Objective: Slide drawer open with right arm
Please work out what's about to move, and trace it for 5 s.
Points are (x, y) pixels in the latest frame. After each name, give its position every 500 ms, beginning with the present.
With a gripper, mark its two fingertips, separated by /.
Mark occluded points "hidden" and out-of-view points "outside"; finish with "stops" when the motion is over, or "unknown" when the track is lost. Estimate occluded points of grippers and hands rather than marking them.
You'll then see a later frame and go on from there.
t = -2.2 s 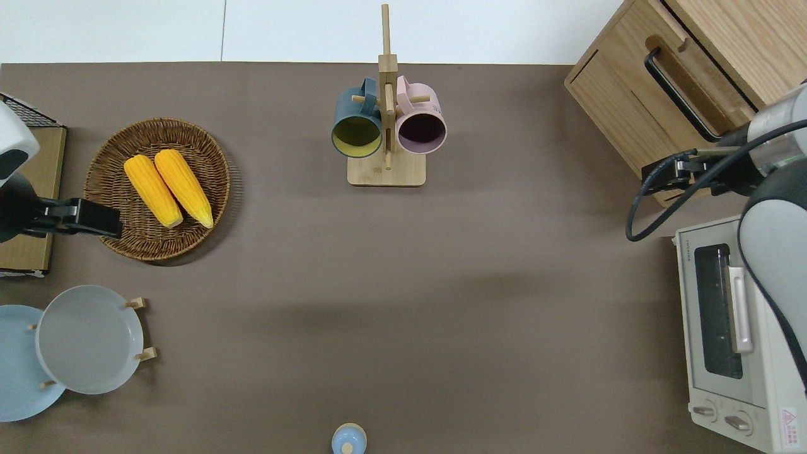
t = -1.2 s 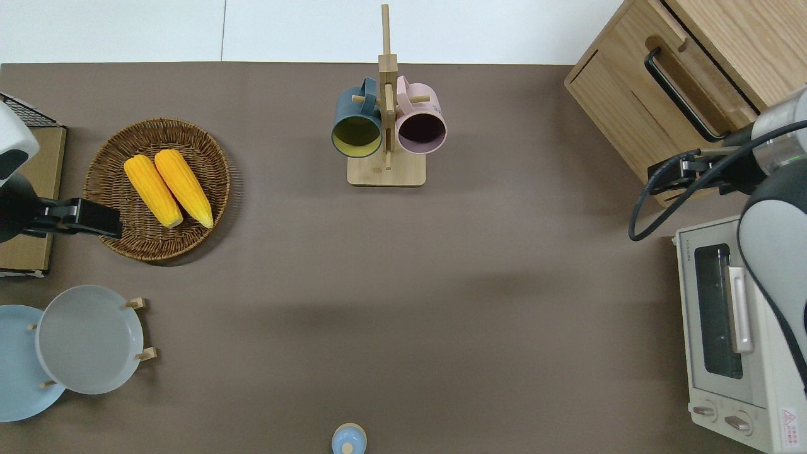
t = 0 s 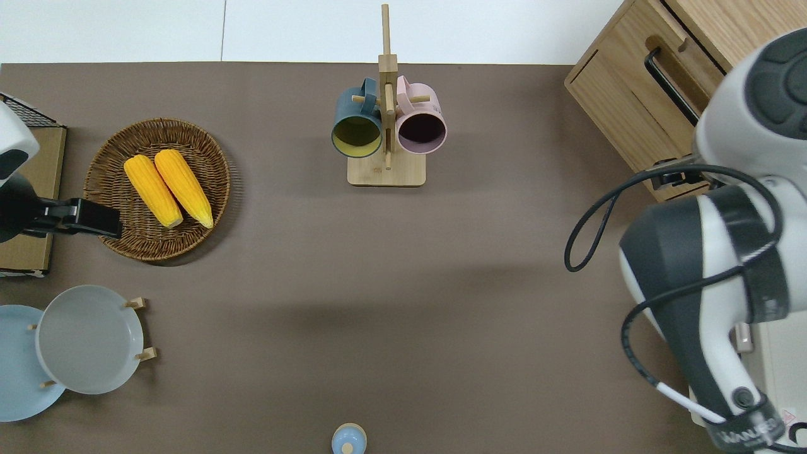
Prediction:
wooden drawer with black handle: (774, 30) (774, 30) (774, 30) (774, 30) (774, 30) (774, 30) (774, 30) (773, 31) (752, 46) (725, 65) (691, 91)
small green packet: hidden hidden hidden hidden hidden hidden hidden hidden hidden (681, 122) (647, 146)
robot's right gripper: (756, 162)/(678, 180) (748, 114)/(675, 148) (717, 86)/(657, 123) (681, 76)/(639, 112) (688, 73)/(651, 103) (698, 69)/(663, 97) (690, 77)/(680, 85) (686, 79)/(679, 84) (666, 93)/(660, 98) (640, 112)/(634, 117) (606, 140)/(601, 144)

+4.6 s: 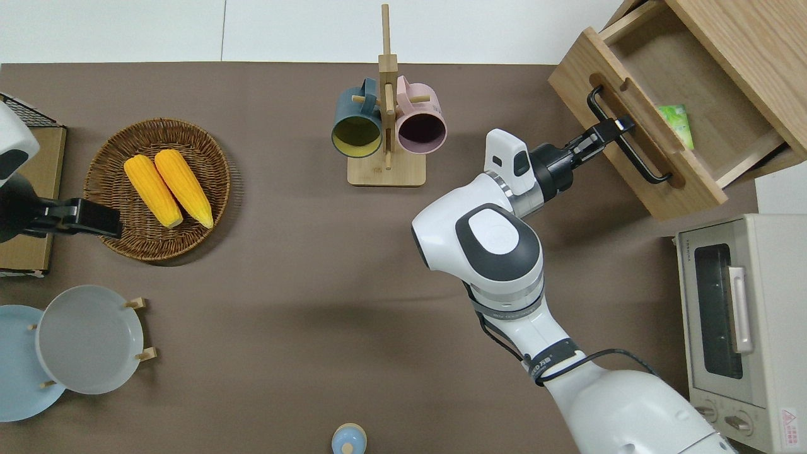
wooden drawer with black handle: (716, 72) (686, 96) (667, 111) (650, 125) (645, 128) stops
small green packet: (672, 127) (642, 150) (624, 166) (609, 178) (603, 181) stops
robot's right gripper: (632, 118)/(626, 122) (600, 145)/(595, 149) (579, 163)/(575, 166) (562, 177)/(558, 181) (558, 181)/(554, 184) (556, 182)/(543, 193) (551, 177)/(531, 193) (536, 178)/(508, 195) (511, 184)/(476, 200) (496, 205)/(456, 220) (550, 219)/(488, 230)

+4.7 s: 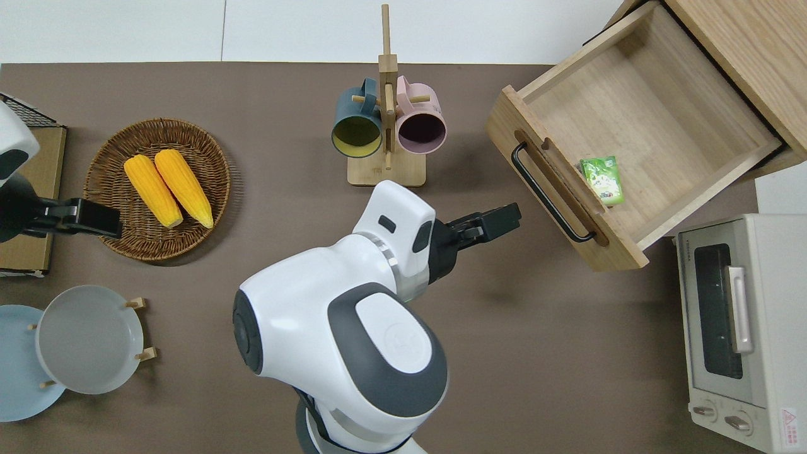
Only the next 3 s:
robot's right gripper: (517, 211)/(467, 225) (578, 226)/(508, 233) (661, 227)/(583, 232) (731, 218)/(659, 224) (735, 219)/(667, 221) (733, 215)/(666, 213) (745, 214)/(678, 213)

